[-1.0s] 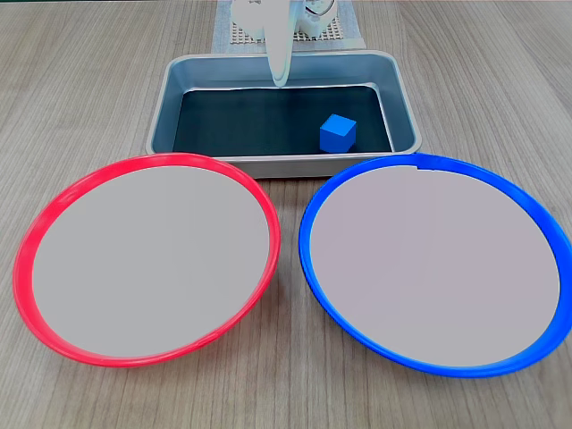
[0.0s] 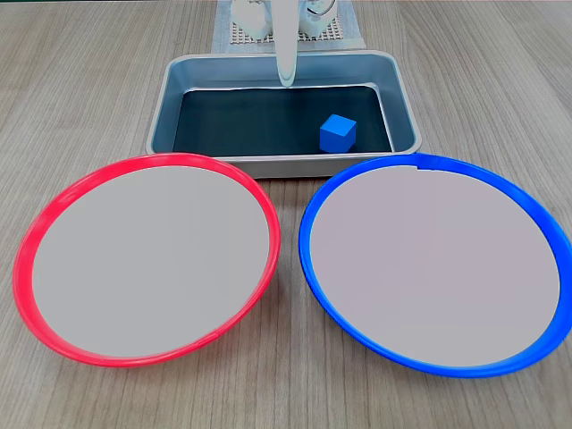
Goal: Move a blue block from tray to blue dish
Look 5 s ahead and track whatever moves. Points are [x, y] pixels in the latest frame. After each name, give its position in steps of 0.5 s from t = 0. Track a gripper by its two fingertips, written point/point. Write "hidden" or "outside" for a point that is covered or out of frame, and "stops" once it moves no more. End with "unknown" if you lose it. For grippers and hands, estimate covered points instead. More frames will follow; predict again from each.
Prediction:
blue block: [338, 134] [338, 134] [333, 133] [331, 133] [326, 135] [405, 37] [421, 129] [415, 276] [404, 295] stops
white robot gripper: [287, 86]/[287, 81] [257, 55]/[301, 51] [275, 117]/[342, 105] [295, 147]/[360, 132] [307, 150]/[344, 142] [382, 54]/[429, 46] [414, 96]/[500, 75] [431, 178]/[560, 143] outside outside [291, 86]/[291, 80]

